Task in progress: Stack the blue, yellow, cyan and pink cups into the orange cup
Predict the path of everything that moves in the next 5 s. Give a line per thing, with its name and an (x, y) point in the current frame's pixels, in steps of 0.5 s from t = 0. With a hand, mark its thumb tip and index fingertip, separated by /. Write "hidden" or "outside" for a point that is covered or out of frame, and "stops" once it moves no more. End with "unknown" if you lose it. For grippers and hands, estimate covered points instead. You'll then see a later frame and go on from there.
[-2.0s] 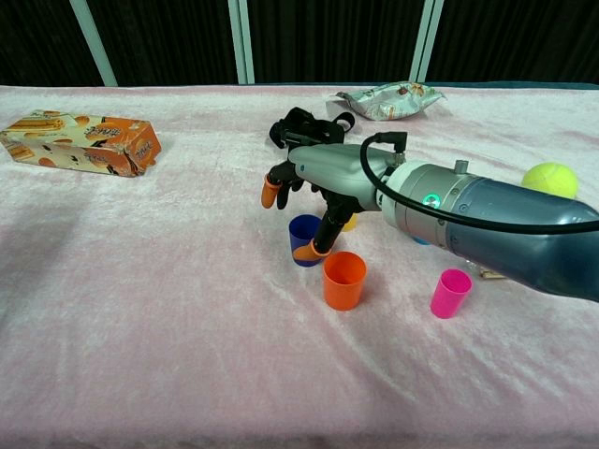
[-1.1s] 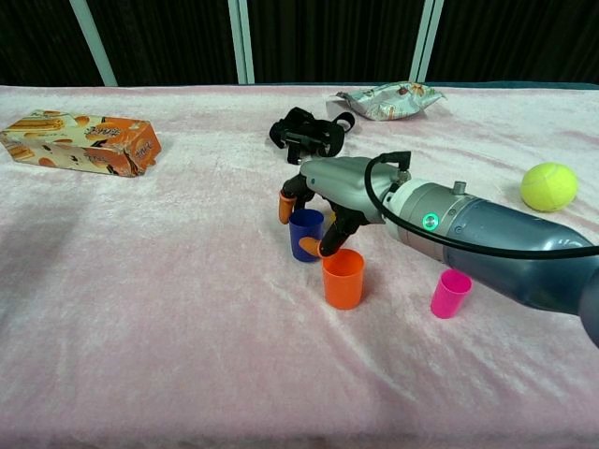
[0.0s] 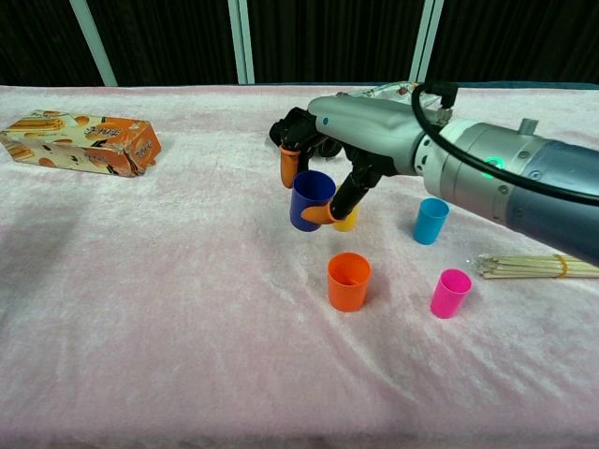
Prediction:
dark blue cup: (312, 200) (343, 225) (348, 243) (356, 254) (349, 278) stops
yellow cup: (344, 208) (344, 208) (344, 208) (344, 208) (344, 208) (344, 208) (344, 208) (346, 208) (346, 196) (352, 183) (365, 224)
robot hand: (303, 214)/(287, 185) (336, 242)/(315, 210) (341, 261)/(322, 230) (351, 273)/(330, 244) (356, 274)/(308, 209) (358, 198)/(326, 143) (347, 210)/(326, 172) (349, 217)/(337, 190) (350, 207)/(336, 179) (359, 198)/(337, 165) (372, 240)/(349, 206)

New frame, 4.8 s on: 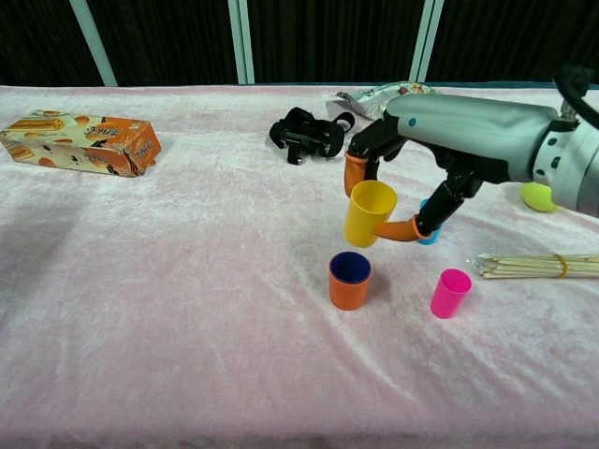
yellow cup: (369, 213) (358, 240) (359, 249) (355, 262) (349, 275) stops
cyan cup: (431, 221) (431, 221) (431, 221) (431, 221) (431, 221) (431, 221) (431, 221) (433, 222) (432, 214) (398, 195) (362, 223)
robot hand: (376, 230)/(352, 195) (366, 255)/(343, 223) (367, 264)/(344, 232) (372, 263)/(344, 227) (402, 235)/(369, 196) (445, 216)/(418, 183) (446, 228)/(422, 199) (435, 229)/(420, 209) (431, 221)/(418, 203) (398, 202)/(381, 181) (362, 233)/(343, 209)

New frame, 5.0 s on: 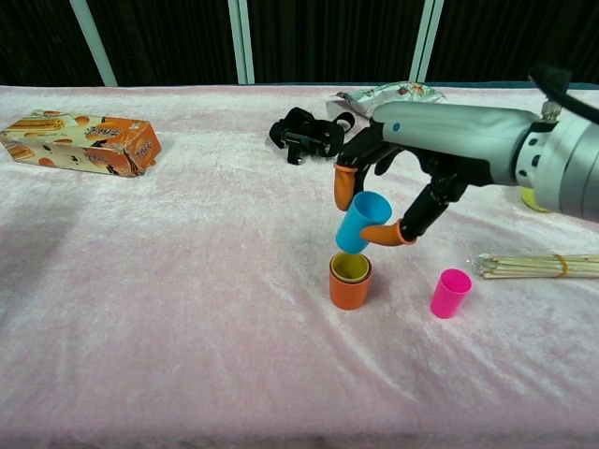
cyan cup: (362, 223) (354, 243) (362, 254) (354, 270) stops
pink cup: (450, 294) (450, 294) (450, 294) (450, 294) (450, 294) (450, 294) (450, 294) (450, 291) (427, 256) (384, 221) (365, 236)
robot hand: (362, 233)/(343, 209) (353, 254)/(335, 230) (361, 266)/(343, 243) (385, 256)/(345, 203) (443, 293)/(394, 226) (455, 307)/(416, 254) (453, 309)/(427, 275) (451, 303)/(432, 279) (426, 267)/(410, 246) (382, 231)/(365, 211) (362, 248)/(344, 227)

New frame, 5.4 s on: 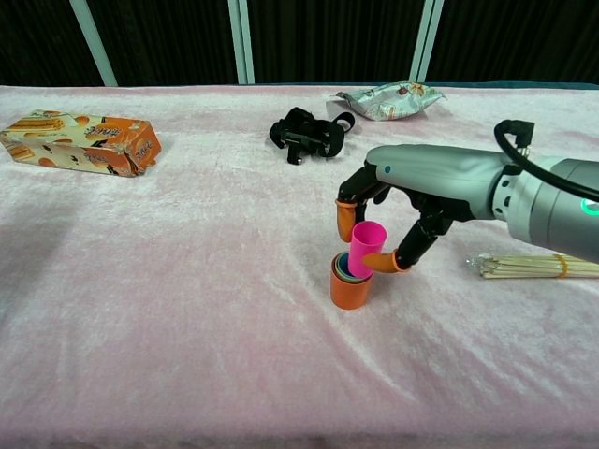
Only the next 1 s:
pink cup: (366, 249) (365, 250) (356, 268)
robot hand: (364, 260)/(346, 240) (363, 262)/(346, 243) (380, 271)/(331, 205)

